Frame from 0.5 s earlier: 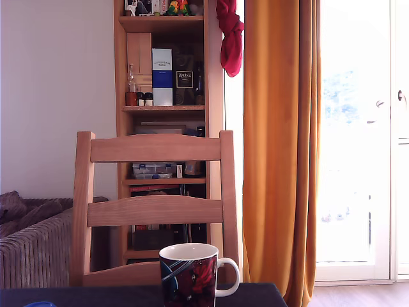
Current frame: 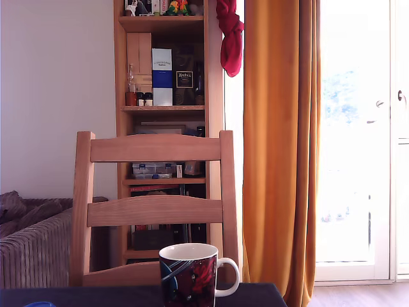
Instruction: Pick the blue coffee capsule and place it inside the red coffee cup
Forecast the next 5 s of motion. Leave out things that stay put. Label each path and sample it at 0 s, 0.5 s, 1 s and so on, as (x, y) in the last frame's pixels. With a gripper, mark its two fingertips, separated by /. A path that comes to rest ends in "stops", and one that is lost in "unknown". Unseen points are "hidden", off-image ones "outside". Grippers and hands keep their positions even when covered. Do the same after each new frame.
blue coffee capsule: (38, 306) (38, 306) (38, 306) (38, 306) (38, 306) (38, 306) hidden (107, 246) (146, 217) (177, 219) hidden
gripper: outside outside outside outside/(16, 249) (4, 280)/(59, 269) outside outside outside/(75, 304) (147, 220)/(165, 212) (173, 225)/(192, 217) (168, 226)/(192, 217)

